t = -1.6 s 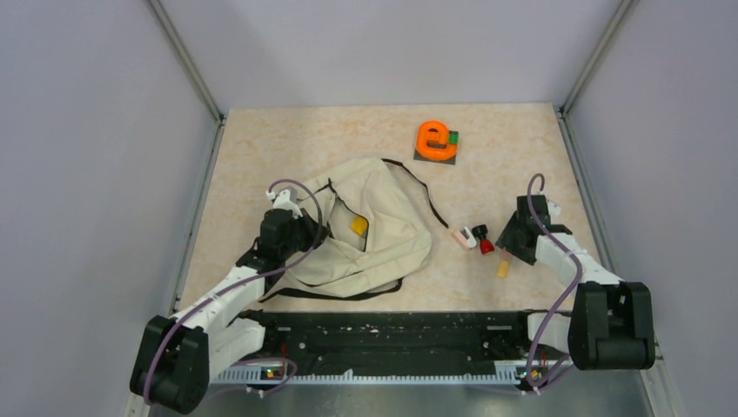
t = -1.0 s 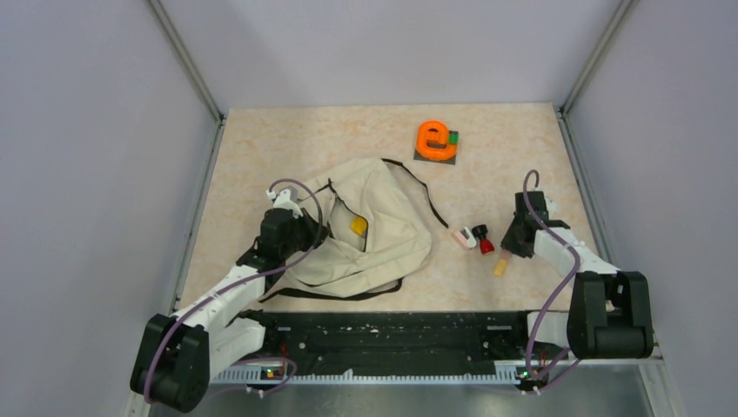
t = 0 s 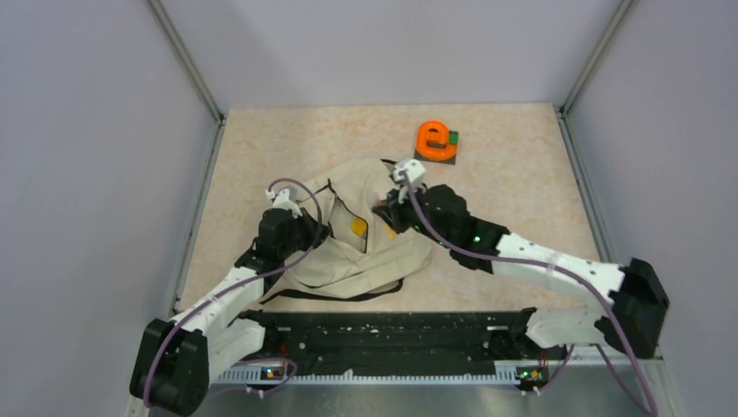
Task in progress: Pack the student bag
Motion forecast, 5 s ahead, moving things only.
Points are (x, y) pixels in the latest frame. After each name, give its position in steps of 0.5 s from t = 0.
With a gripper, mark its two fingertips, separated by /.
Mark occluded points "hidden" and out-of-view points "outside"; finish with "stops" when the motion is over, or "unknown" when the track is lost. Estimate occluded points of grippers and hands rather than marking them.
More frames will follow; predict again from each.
robot's right gripper: (378, 204)/(380, 202) (333, 208)/(335, 206) (328, 219)/(330, 216) (346, 226)/(349, 224) (366, 213)/(368, 211) (360, 216)/(373, 204) (347, 229)/(363, 214) (330, 241)/(344, 222) (345, 221)/(363, 204) (465, 214)/(486, 217) (483, 234)/(500, 239)

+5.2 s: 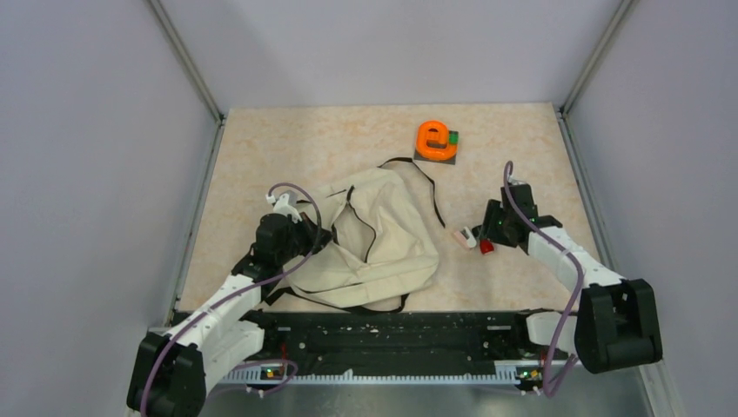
red and black stamp: (483, 240) (483, 238) (489, 230) (422, 220) (344, 241) hidden hidden (368, 240) (368, 238) hidden hidden
robot's right gripper: (481, 234)/(495, 238) (481, 238)/(489, 240) (485, 231)/(493, 233) (418, 215)/(425, 214) (336, 236)/(342, 234) (362, 233)/(368, 230) (364, 233)/(380, 226) (353, 236)/(370, 228) (352, 225)/(371, 216) (377, 229)/(378, 229) (368, 224)/(368, 224)

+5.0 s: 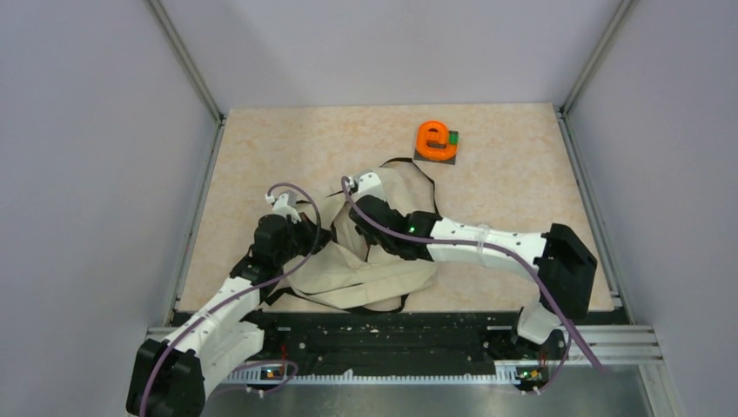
robot's right gripper: (368, 224)/(368, 224) (376, 207)/(401, 199) (464, 219)/(492, 223) (453, 233)/(478, 232) (450, 240)/(471, 236) (456, 238)/(469, 236) (442, 213)/(456, 210) (353, 232)/(364, 223) (345, 243)/(354, 233) (359, 244)/(369, 234) (356, 248)/(373, 230)

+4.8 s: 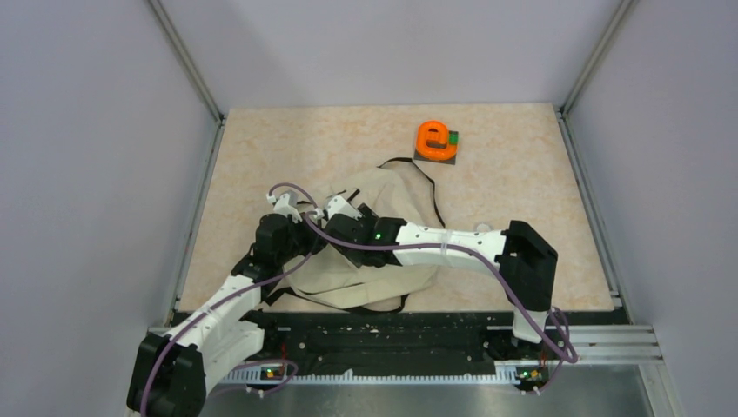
robot's right gripper: (360, 248)/(378, 229) (346, 240)/(358, 229) (344, 237)/(353, 230) (341, 240)/(352, 231) (347, 234)/(357, 227) (367, 224)/(377, 218) (344, 233)/(362, 219) (392, 202)/(415, 195) (484, 216)/(504, 220) (484, 227)/(500, 231) (486, 232)/(497, 234)

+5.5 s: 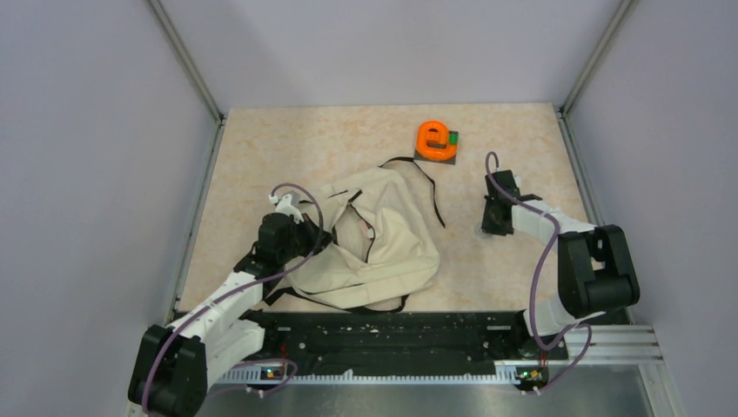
small clear round container: (483, 230) (445, 216) (365, 215) hidden hidden hidden (353, 242) (356, 235) (356, 234) (356, 234) hidden
robot's right gripper: (490, 231)/(492, 232) (473, 213)/(475, 213) (369, 209)/(371, 208) (345, 229)/(347, 227) (352, 231)/(354, 230) (364, 225)/(365, 224) (352, 232)/(368, 221) (341, 221)/(362, 206) (368, 227)/(381, 219) (368, 230)/(368, 229) (349, 241)/(349, 241)

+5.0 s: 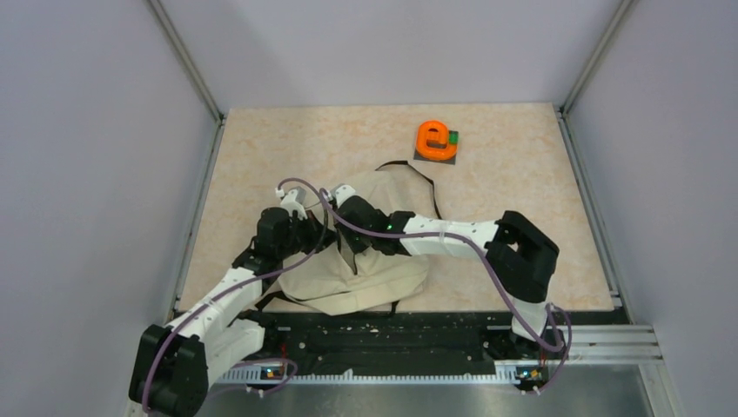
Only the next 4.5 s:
robot's left gripper: (338, 235)/(338, 235) (322, 235)/(334, 232) (316, 219)/(337, 211) (333, 221)/(340, 218) (336, 224)/(337, 223) (336, 223)/(338, 223) (317, 222)/(329, 219) (320, 216)/(333, 211) (329, 210)/(344, 204) (336, 209)/(341, 207)
robot's right gripper: (348, 241)/(349, 241) (346, 218)/(367, 204) (352, 191)/(371, 179) (344, 199)/(359, 189) (337, 203)/(350, 195) (340, 202)/(340, 202) (339, 198)/(340, 198) (341, 207)/(341, 207) (345, 216)/(345, 216) (341, 223)/(341, 223)

